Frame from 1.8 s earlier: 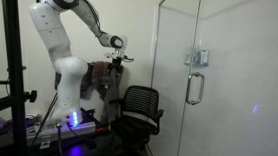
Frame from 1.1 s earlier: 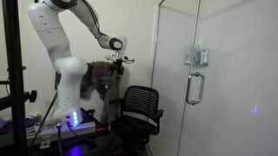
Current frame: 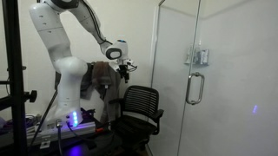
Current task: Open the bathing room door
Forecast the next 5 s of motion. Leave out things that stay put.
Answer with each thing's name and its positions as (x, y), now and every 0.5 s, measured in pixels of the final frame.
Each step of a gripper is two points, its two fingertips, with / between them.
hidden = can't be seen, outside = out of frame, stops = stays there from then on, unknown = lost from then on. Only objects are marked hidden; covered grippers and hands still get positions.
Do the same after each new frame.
gripper: (127, 83)/(122, 78) (129, 80)/(128, 74) (129, 78)/(129, 72) (124, 82)/(128, 75) (120, 80)/(125, 74) (120, 80)/(125, 74) (124, 77)/(128, 70) (145, 69)/(145, 61) (148, 66)/(148, 59) (166, 50)/(162, 47) (177, 36)/(170, 36)

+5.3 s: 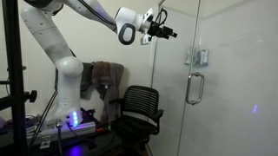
gripper: (176, 35)/(169, 38) (181, 43)/(172, 49) (181, 59)/(173, 63) (191, 66)/(182, 70) (194, 72)/(185, 75) (192, 78)/(184, 80) (196, 75)/(187, 78) (196, 77)/(188, 80) (193, 77)/(189, 78) (192, 77)/(190, 77) (188, 77)/(185, 77)

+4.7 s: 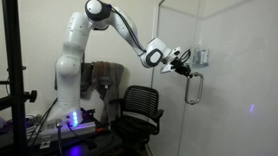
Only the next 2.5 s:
glass shower door with metal handle: (232, 81) (229, 80) (226, 80) (222, 80) (218, 80) (214, 80)
gripper: (192, 77)/(189, 77) (185, 77)/(182, 77) (178, 76)/(176, 77) (171, 76)/(169, 77) (165, 76)/(162, 77) (161, 76)/(158, 78)

